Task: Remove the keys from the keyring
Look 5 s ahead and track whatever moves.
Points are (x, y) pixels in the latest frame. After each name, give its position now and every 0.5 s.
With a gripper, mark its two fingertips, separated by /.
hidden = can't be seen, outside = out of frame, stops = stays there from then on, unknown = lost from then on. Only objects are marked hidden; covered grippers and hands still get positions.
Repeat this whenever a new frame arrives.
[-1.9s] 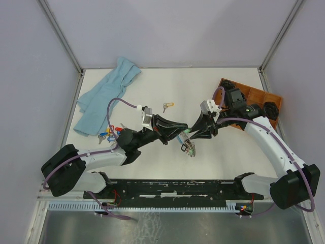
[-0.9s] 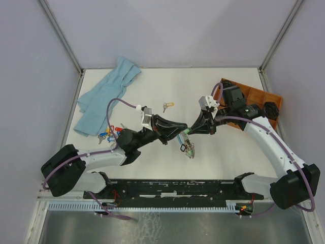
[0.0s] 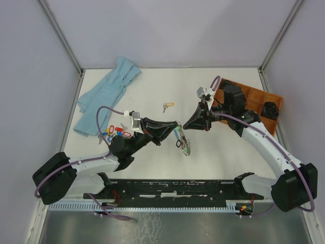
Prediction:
large keyring with blue handle and keys: (183, 140) (178, 140) (177, 145) (178, 149) (186, 148) (189, 149) (183, 152) (186, 150) (187, 150) (183, 150) (183, 145)
key with green tag: (178, 127) (175, 126) (178, 130) (181, 133) (185, 134) (186, 136) (185, 136) (186, 136) (186, 136) (185, 135) (183, 132)
robot's left gripper: (177, 123)/(177, 123) (174, 121)/(174, 121) (174, 124)/(174, 124) (181, 129)/(181, 129) (186, 130)/(186, 130) (187, 130)/(187, 130) (187, 130)/(187, 130) (187, 130)/(187, 130) (187, 130)/(187, 130) (186, 130)/(186, 130) (183, 128)/(183, 128)
robot's right gripper: (184, 126)/(184, 126) (182, 119)/(182, 119) (186, 131)/(185, 123) (193, 146)/(189, 132) (190, 143)/(188, 134) (188, 141)/(186, 135) (187, 139)/(186, 135) (186, 139)/(185, 136) (185, 139)/(185, 136) (185, 138)/(185, 137) (183, 134)/(183, 134)

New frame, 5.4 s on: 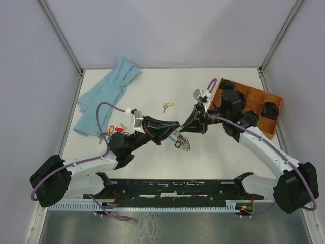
large keyring with blue handle and keys: (181, 140) (180, 133) (178, 131) (179, 132) (179, 131) (180, 132) (180, 133) (179, 135) (177, 138) (175, 142) (178, 144)
key with green tag: (179, 128) (174, 122) (171, 120) (171, 121) (171, 122) (171, 122) (172, 122) (173, 123) (175, 125) (177, 127) (180, 130)
robot's left gripper: (179, 123)/(179, 123) (173, 117)/(173, 117) (169, 116)/(169, 116) (169, 117)/(169, 117) (169, 118)/(169, 118) (170, 119)/(170, 119) (171, 117)/(171, 117) (170, 117)/(170, 117) (170, 117)/(170, 117) (176, 121)/(176, 121) (181, 125)/(181, 125)
robot's right gripper: (179, 129)/(179, 129) (177, 121)/(177, 121) (177, 118)/(177, 118) (177, 118)/(177, 118) (177, 118)/(177, 118) (177, 119)/(177, 119) (177, 121)/(177, 121) (177, 122)/(178, 122) (177, 129)/(179, 121) (185, 137)/(184, 123) (185, 135)/(184, 128)

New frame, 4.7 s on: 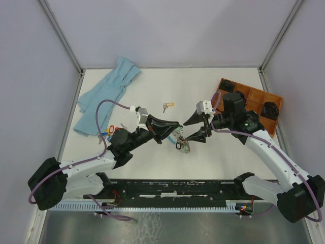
large keyring with blue handle and keys: (180, 141) (178, 146) (176, 146) (178, 144) (180, 144) (178, 142) (180, 141) (179, 140) (178, 138) (179, 140) (180, 132)
robot's right gripper: (185, 138)/(184, 124) (184, 133)/(184, 128) (184, 134)/(183, 129) (185, 136)/(184, 130) (183, 135)/(183, 130) (182, 133)/(182, 129) (183, 134)/(182, 128) (181, 133)/(181, 127) (180, 129)/(180, 126) (181, 127)/(181, 127) (182, 122)/(182, 122)

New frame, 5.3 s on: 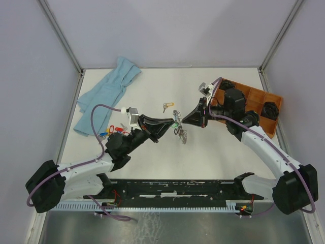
large keyring with blue handle and keys: (180, 128) (185, 129) (188, 128) (190, 126) (191, 125) (191, 125) (190, 127) (192, 127) (193, 127) stops
key with green tag: (174, 125) (165, 124) (160, 118) (155, 111) (155, 108) stops
robot's left gripper: (174, 120)/(174, 120) (165, 120)/(165, 120) (154, 111)/(154, 111) (152, 104)/(152, 104) (153, 104)/(153, 104) (147, 103)/(154, 98) (142, 112)/(151, 110) (148, 121)/(155, 126) (145, 129)/(151, 133) (143, 129)/(149, 132) (142, 129)/(149, 132)
robot's right gripper: (182, 120)/(182, 120) (187, 121)/(187, 121) (193, 118)/(193, 118) (194, 117)/(194, 117) (195, 117)/(195, 117) (195, 117)/(195, 117) (194, 118)/(194, 118) (196, 119)/(196, 119) (198, 119)/(198, 119) stops

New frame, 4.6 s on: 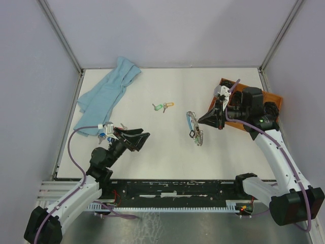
large keyring with blue handle and keys: (194, 128) (196, 128) (198, 129) (200, 130) (199, 132) (197, 134) (195, 137) (192, 140) stops
robot's left gripper: (142, 129)/(149, 132) (142, 129)/(149, 132) (142, 129)/(149, 132) (142, 130)/(149, 133) (143, 132)/(150, 134) (162, 138)/(167, 147) (177, 131)/(182, 143) (181, 134)/(185, 145) (181, 135)/(184, 147) (179, 133)/(182, 144) (182, 137)/(183, 146)
robot's right gripper: (199, 120)/(199, 120) (199, 120)/(199, 120) (201, 119)/(201, 119) (203, 120)/(203, 120) (203, 121)/(203, 121) (202, 122)/(202, 122) (198, 125)/(198, 125) (195, 129)/(195, 129) (195, 131)/(195, 131) stops

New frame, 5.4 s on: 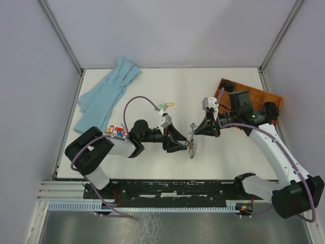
large keyring with blue handle and keys: (192, 141) (192, 142) (192, 142) (192, 141) (191, 140) (191, 142) (188, 150) (186, 157) (185, 149) (184, 141) (184, 136)
robot's left gripper: (187, 140)/(187, 148) (189, 144)/(189, 148) (187, 148)/(187, 149) (189, 148)/(188, 152) (190, 149)/(190, 152) (191, 149)/(191, 149) (190, 148)/(190, 148) (188, 146)/(188, 146) (188, 132)/(188, 132) (188, 124)/(188, 124) (189, 122)/(189, 122)
robot's right gripper: (194, 132)/(194, 132) (194, 132)/(194, 132) (194, 132)/(194, 132) (194, 132)/(194, 132) (194, 132)/(194, 132) (194, 133)/(194, 133) (194, 132)/(194, 132) (193, 130)/(194, 125) (198, 143)/(195, 127) (192, 134)/(190, 124) (189, 132)/(187, 124)

